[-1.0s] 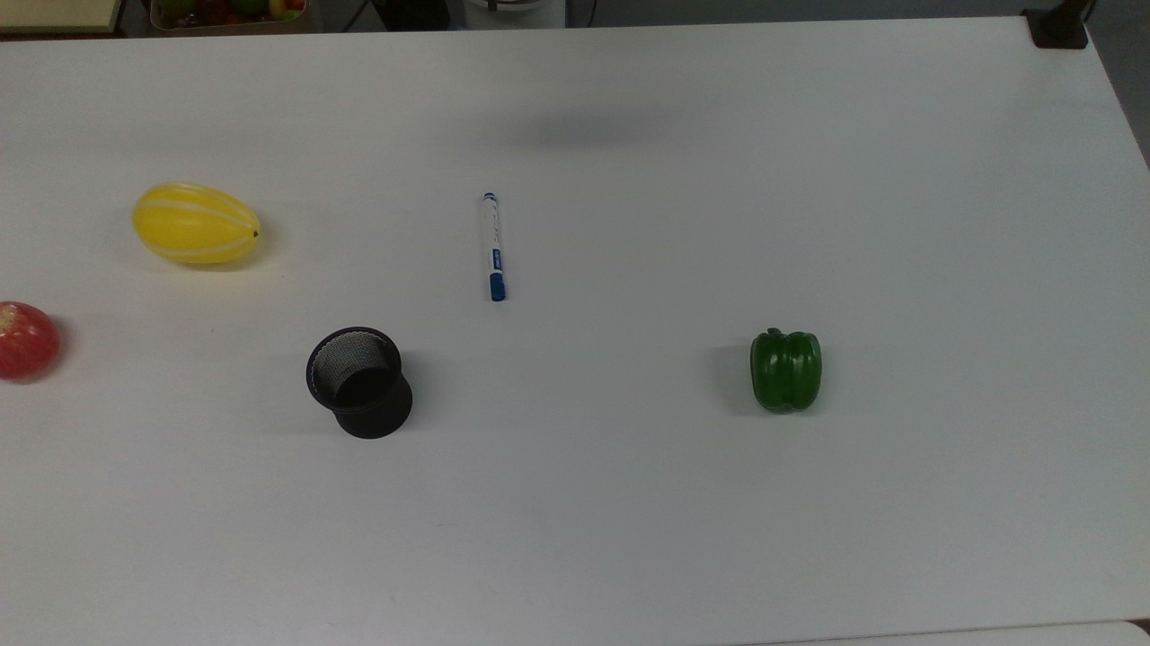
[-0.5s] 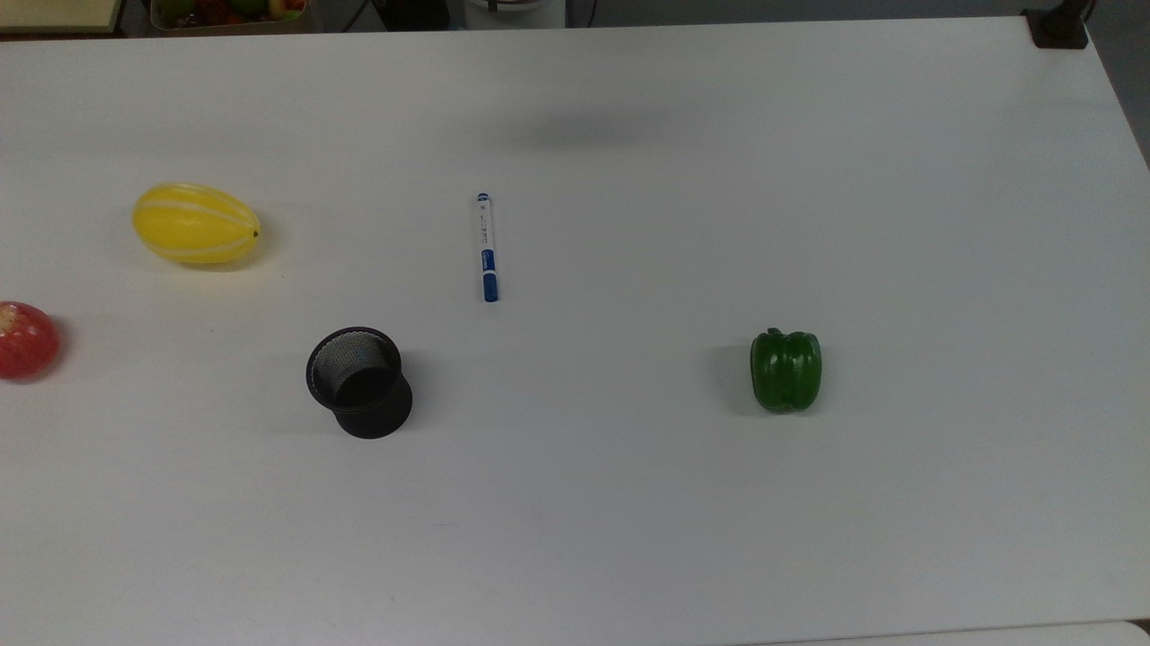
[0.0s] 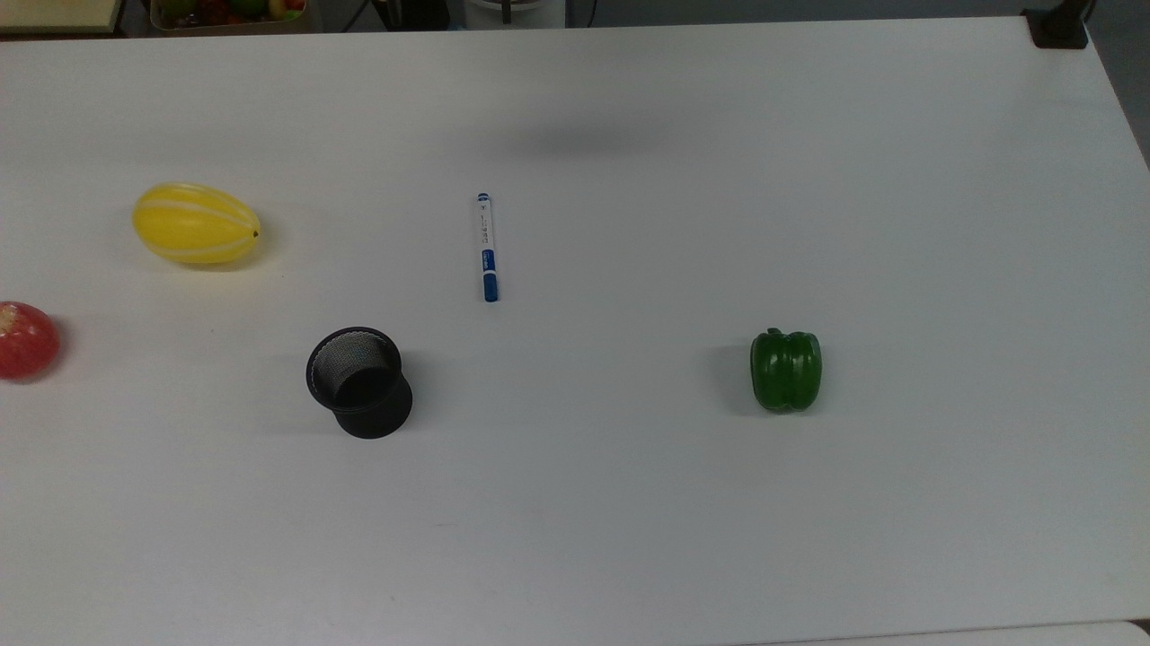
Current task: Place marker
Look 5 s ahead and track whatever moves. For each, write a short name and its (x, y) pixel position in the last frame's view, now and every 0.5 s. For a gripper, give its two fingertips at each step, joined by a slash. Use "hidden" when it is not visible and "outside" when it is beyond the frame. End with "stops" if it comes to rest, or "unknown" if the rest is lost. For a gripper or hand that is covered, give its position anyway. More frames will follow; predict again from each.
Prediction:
white marker with blue cap: (487, 248) (487, 248) (487, 248) (487, 248) (487, 248) (487, 248) (483, 249) (480, 249) (478, 238) (467, 181) (457, 151)
gripper: (400, 18)/(501, 17) (429, 86)/(524, 81) (445, 160)/(531, 153) (451, 214)/(530, 207) (448, 253)/(523, 249) (455, 268)/(508, 268) (466, 270)/(495, 270) (474, 271)/(487, 271) (472, 264)/(486, 264) (460, 205)/(475, 205) (450, 171)/(467, 172)

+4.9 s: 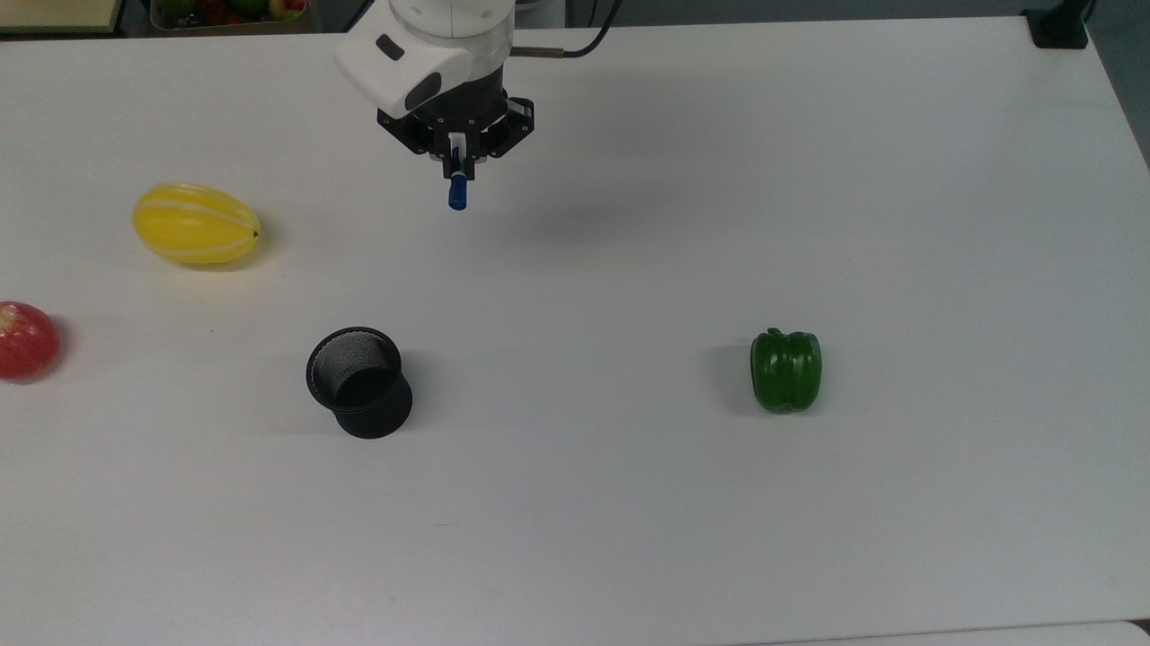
white marker with blue cap: (458, 149) (449, 169) (405, 223) (362, 289) (335, 338) (326, 367) (333, 371) (350, 389) stops
gripper: (450, 172)/(467, 173) (437, 183)/(454, 184) (391, 243)/(409, 247) (338, 300)/(356, 305) (313, 347)/(331, 351) (305, 378)/(323, 382) (313, 387)/(331, 392) (297, 380)/(349, 393) (281, 366)/(371, 387) (347, 359)/(447, 374) (453, 309)/(554, 319)

